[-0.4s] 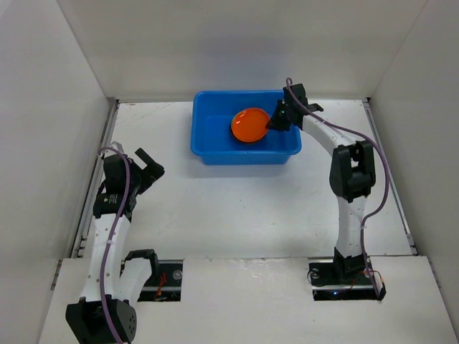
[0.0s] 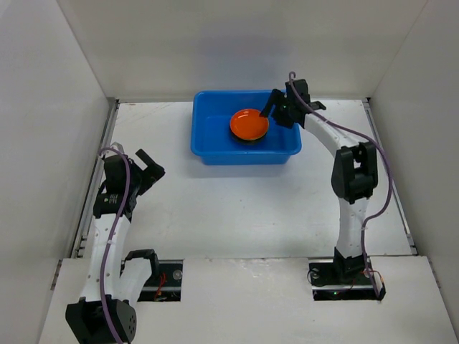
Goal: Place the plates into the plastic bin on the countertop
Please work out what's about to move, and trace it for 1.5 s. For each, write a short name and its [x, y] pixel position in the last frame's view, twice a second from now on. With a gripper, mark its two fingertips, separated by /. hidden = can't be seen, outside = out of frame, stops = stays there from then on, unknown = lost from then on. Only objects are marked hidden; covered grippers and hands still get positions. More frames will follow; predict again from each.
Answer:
robot's left gripper: [142, 185]/[162, 168] [150, 193]/[171, 178] [147, 196]/[168, 181] [133, 195]/[155, 177]
robot's right gripper: [261, 115]/[276, 122] [286, 87]/[313, 90] [327, 148]/[354, 155] [325, 159]/[352, 166]

